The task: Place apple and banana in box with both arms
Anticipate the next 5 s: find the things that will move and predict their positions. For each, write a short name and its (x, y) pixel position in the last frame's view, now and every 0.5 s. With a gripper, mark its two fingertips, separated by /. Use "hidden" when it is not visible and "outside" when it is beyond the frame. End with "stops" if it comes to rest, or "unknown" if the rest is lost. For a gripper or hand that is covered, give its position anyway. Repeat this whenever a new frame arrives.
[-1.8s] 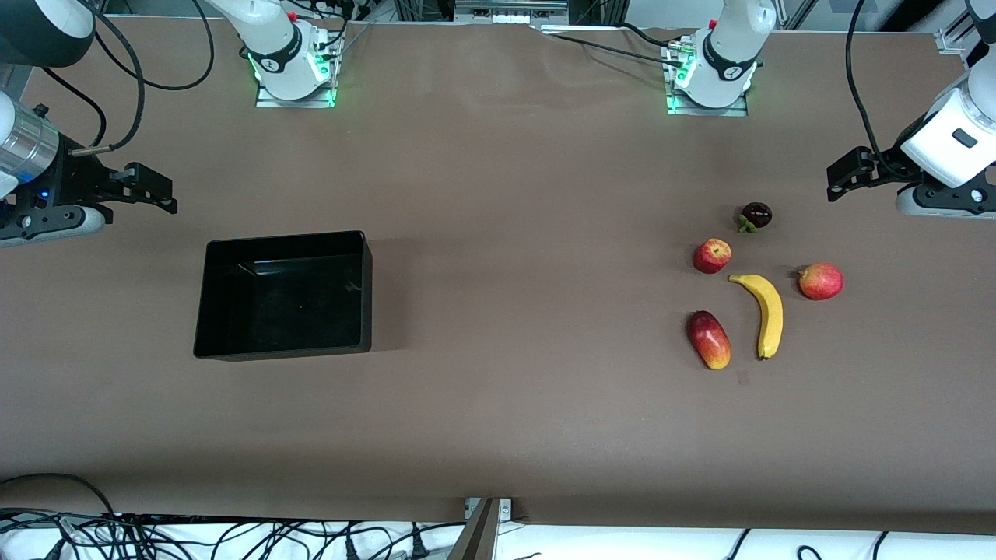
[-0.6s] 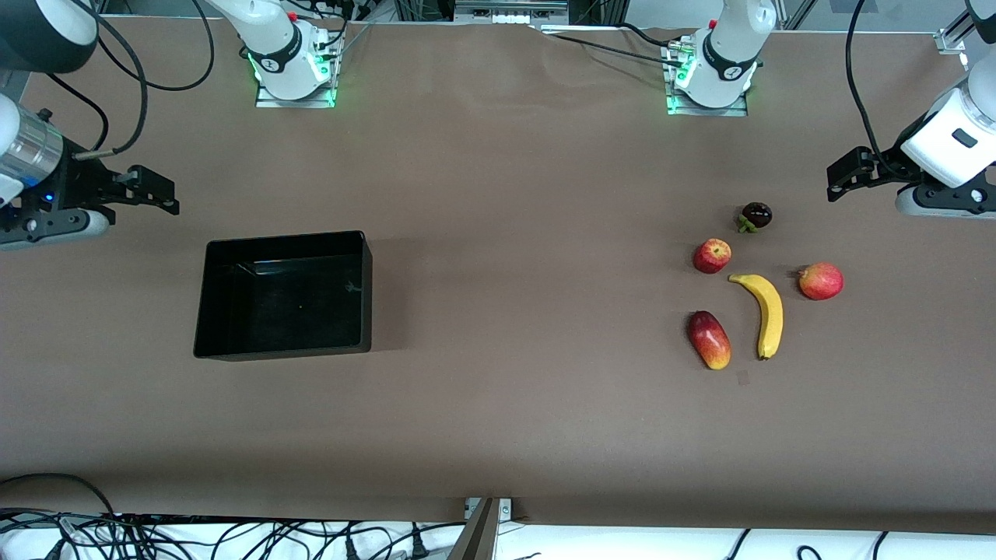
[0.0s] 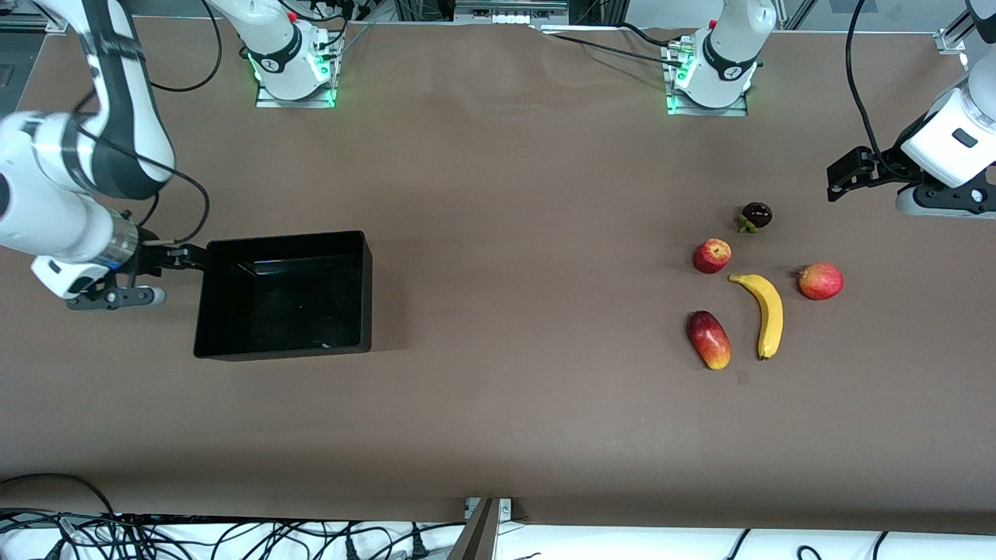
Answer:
black box: (283, 296) (283, 296) (283, 296) (280, 301) (365, 295) (479, 283) (568, 278) (587, 275) stops
robot's right gripper: (161, 271)/(209, 267) (183, 279)/(227, 277) (192, 282)/(228, 281) (208, 285)/(213, 285) (230, 300)/(233, 300) (382, 270)/(384, 270) (493, 254)/(495, 254) (511, 255)/(514, 255) (479, 267)/(515, 268) (290, 241)/(346, 241) (173, 191)/(229, 189)

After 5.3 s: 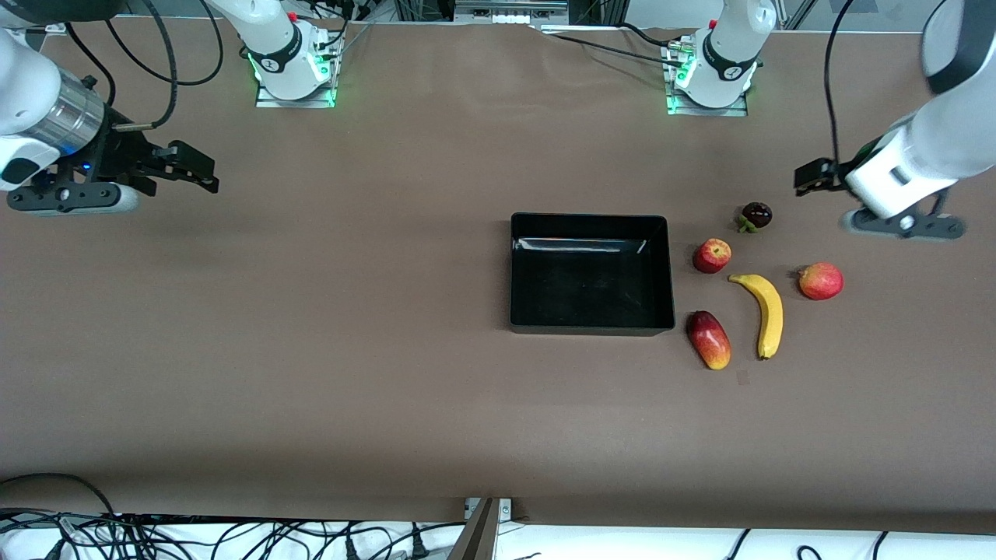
small red apple: (713, 255) (713, 255) (713, 255) (712, 256) (710, 257) hidden hidden hidden hidden (621, 247) (621, 247)
robot's left gripper: (802, 190)/(861, 195) (772, 205)/(826, 219) (730, 235)/(771, 259) (707, 240)/(743, 263) (696, 245)/(724, 265) (712, 244)/(736, 262) (672, 232)/(705, 241) (611, 247)/(640, 248) (603, 248)/(633, 250) (616, 249)/(660, 249) (734, 282)/(783, 280)
robot's right gripper: (158, 190)/(215, 187) (146, 193)/(204, 190) (140, 194)/(200, 193) stops

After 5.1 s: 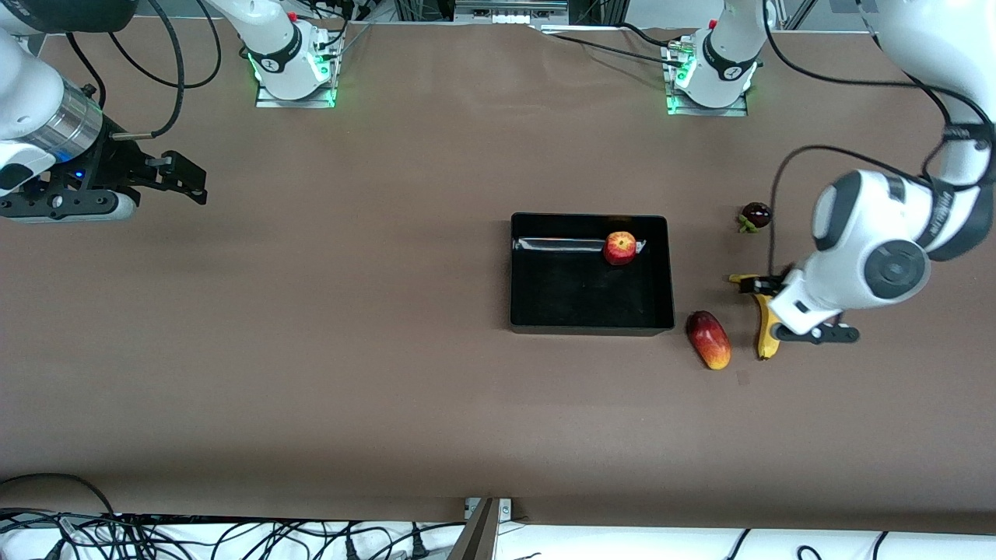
yellow banana: (764, 313) (765, 312) (767, 310) (770, 306) (745, 291) (668, 274) (570, 262) (561, 265) stops
robot's left gripper: (747, 287)/(794, 287) (772, 307)/(813, 317) (761, 306)/(789, 314) (766, 307)/(780, 312) (772, 291)/(788, 295) (644, 267)/(661, 269) (569, 260)/(585, 261) (561, 263)/(576, 264) (555, 264)/(580, 266) (616, 287)/(664, 284) (712, 254)/(771, 254)

